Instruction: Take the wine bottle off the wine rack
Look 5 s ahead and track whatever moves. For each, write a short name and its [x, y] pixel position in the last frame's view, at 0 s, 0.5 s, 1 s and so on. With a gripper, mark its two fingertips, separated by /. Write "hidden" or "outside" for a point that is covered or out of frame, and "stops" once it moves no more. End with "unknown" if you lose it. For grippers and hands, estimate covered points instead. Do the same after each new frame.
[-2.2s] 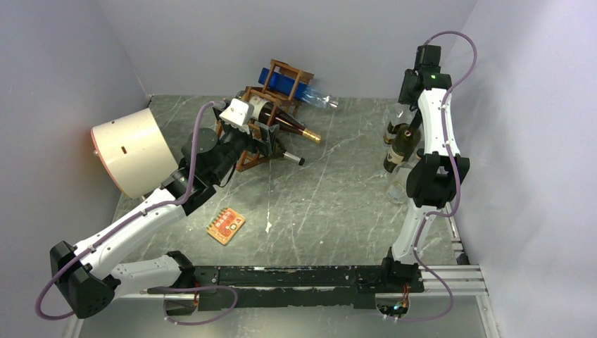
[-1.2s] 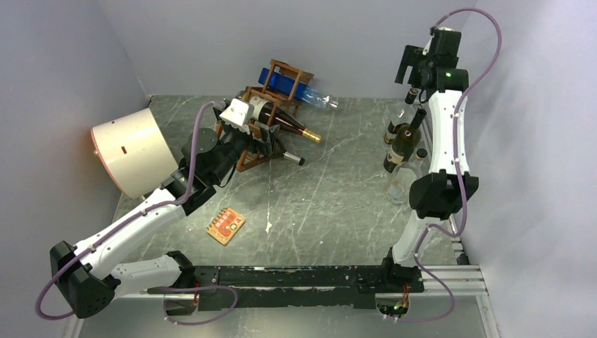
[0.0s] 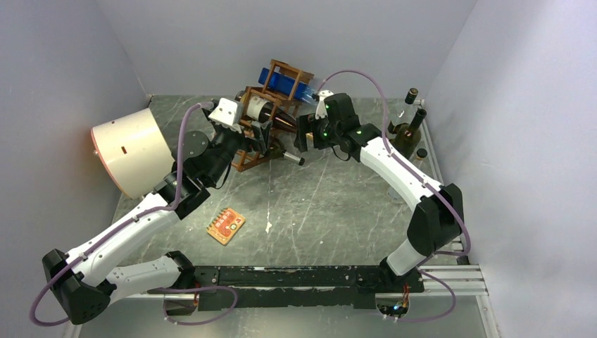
brown wine bottle with gold foil: [281, 118] [281, 118] [281, 118] [281, 118] [281, 118] [281, 118] [284, 119] [287, 122] [293, 127] [299, 134] [305, 137]
robot's left gripper: [241, 108]/[271, 121] [238, 109]/[269, 119] [237, 110]/[268, 119] [236, 113]/[267, 121] [237, 116]/[267, 123] [232, 116]/[263, 122] [220, 116]/[251, 118] [219, 117]/[247, 116] stops
robot's right gripper: [296, 144]/[319, 138] [294, 142]/[315, 129] [298, 143]/[314, 130] [294, 140]/[307, 130] [291, 138]/[300, 130] [290, 140]/[297, 133] [292, 138]/[297, 133] [300, 141]/[305, 135] [313, 154]/[318, 149] [311, 157]/[317, 155] [317, 157]/[322, 158]

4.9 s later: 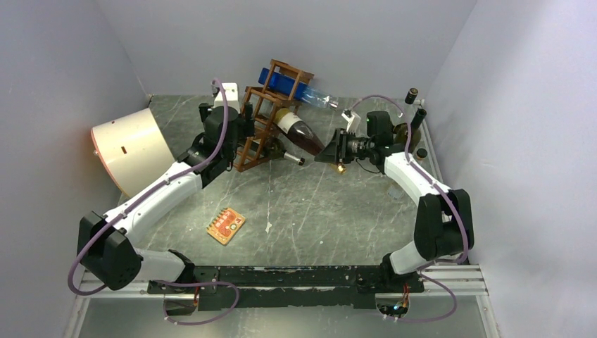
brown wine bottle with gold foil: [304, 136] [308, 138] [312, 140] [320, 151] [330, 159] [326, 181] [315, 200] [305, 205] [295, 204] [287, 199] [286, 195]
robot's left gripper: [217, 117]/[245, 116] [217, 116]/[245, 115] [217, 110]/[248, 111] [233, 109]/[263, 115] [292, 145]/[308, 172] [319, 185]/[323, 217] [323, 191]/[326, 222] [320, 191]/[323, 212] [308, 184]/[316, 202] [301, 174]/[312, 190] [299, 170]/[311, 185]
robot's right gripper: [316, 157]/[321, 157] [319, 158]/[324, 160] [323, 160]/[328, 163] [332, 169]/[337, 173] [340, 176]/[347, 180] [340, 193]/[349, 195] [323, 213]/[331, 213] [319, 215]/[327, 213] [315, 178]/[332, 173] [314, 165]/[332, 161] [302, 162]/[317, 160]

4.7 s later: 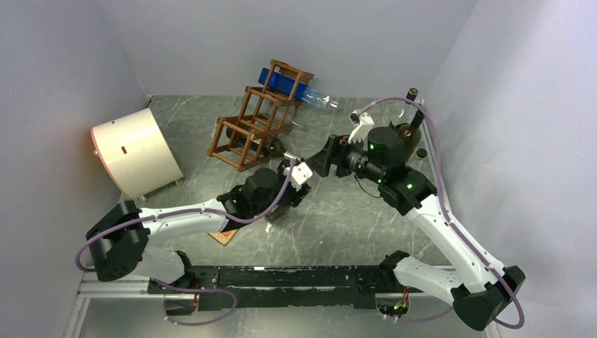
brown wine bottle with gold foil: [285, 196] [286, 194] [331, 195] [375, 196] [390, 197] [396, 198] [403, 202] [408, 206] stops
robot's left gripper: [300, 172]/[311, 187] [302, 172]/[313, 187] [300, 157]/[317, 181] [284, 136]/[307, 159] [276, 133]/[301, 153] stops
robot's right gripper: [307, 160]/[326, 157] [296, 164]/[311, 162] [308, 165]/[314, 165] [373, 169]/[382, 169] [406, 164]/[417, 165] [409, 166]/[419, 169] [421, 173]/[431, 177] [424, 177]/[433, 182] [428, 179]/[437, 186] [436, 170]/[455, 188] [407, 131]/[444, 138]

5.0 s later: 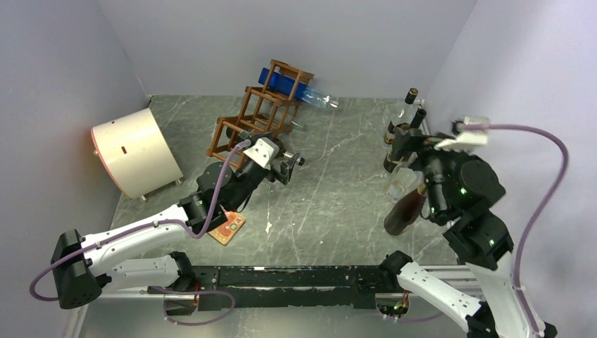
dark green bottle with silver neck: [264, 145] [264, 145] [264, 145] [264, 145] [253, 143] stops
robot's left gripper: [273, 133]/[299, 152] [221, 126]/[256, 133] [216, 126]/[252, 130] [213, 125]/[247, 128] [214, 125]/[248, 128] [214, 124]/[249, 127] [216, 125]/[250, 128] [217, 125]/[251, 129] [219, 125]/[253, 129] stops
robot's right gripper: [398, 127]/[436, 131] [306, 138]/[334, 131] [291, 122]/[317, 124] [276, 126]/[299, 126] [246, 127]/[270, 125] [275, 124]/[301, 116] [302, 123]/[322, 104] [306, 115]/[321, 94] [306, 120]/[319, 100] [306, 117]/[317, 100] [307, 114]/[316, 100]

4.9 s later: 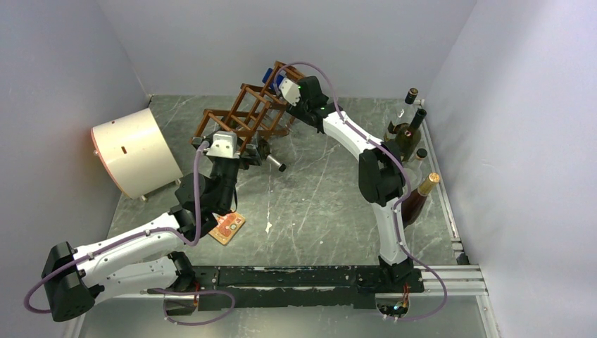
blue square glass bottle: [295, 95] [298, 100] [305, 107] [308, 111] [315, 118] [317, 121] [319, 124] [322, 147] [324, 155] [327, 161] [327, 169]
robot's left gripper: [222, 126]/[256, 130] [224, 126]/[257, 130] [225, 126]/[258, 131] [227, 126]/[260, 132] [227, 126]/[260, 131] [228, 126]/[261, 131] [229, 126]/[262, 132] [229, 126]/[262, 132] [235, 126]/[267, 133] [262, 130]/[289, 145] [302, 159]/[315, 189]
robot's right gripper: [307, 114]/[316, 100] [309, 118]/[318, 104] [314, 123]/[325, 109] [313, 124]/[324, 111] [318, 135]/[332, 124] [319, 140]/[334, 130] [320, 141]/[335, 132] [320, 156]/[335, 148] [321, 163]/[336, 157] [331, 173]/[348, 168] [329, 176]/[346, 172]

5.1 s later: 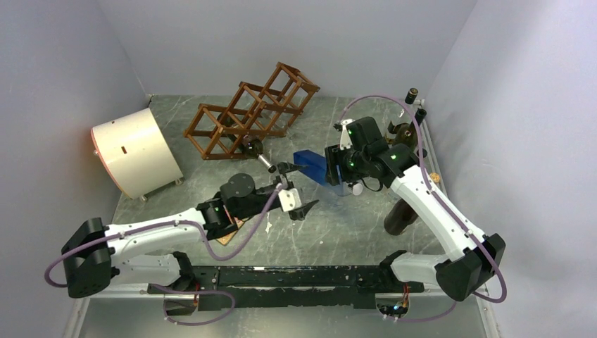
blue square glass bottle: [324, 172] [314, 183] [312, 189] [309, 190] [300, 186] [295, 182] [296, 183] [309, 177] [338, 161] [367, 144] [369, 139]
robot's left gripper: [309, 167]/[318, 199] [311, 176]/[318, 204] [309, 177]/[316, 199] [312, 179]/[317, 198] [298, 173]/[309, 190] [293, 169]/[306, 184] [291, 170]/[304, 185] [293, 150]/[314, 172] [287, 144]/[310, 165] [283, 141]/[307, 161] [283, 140]/[307, 161]
robot's right gripper: [327, 179]/[344, 174] [320, 190]/[335, 185] [320, 197]/[333, 191] [322, 198]/[337, 191] [315, 176]/[338, 167] [305, 169]/[323, 163] [303, 166]/[319, 162] [316, 163]/[334, 160] [342, 128]/[362, 128] [365, 123]/[384, 124] [367, 117]/[386, 119]

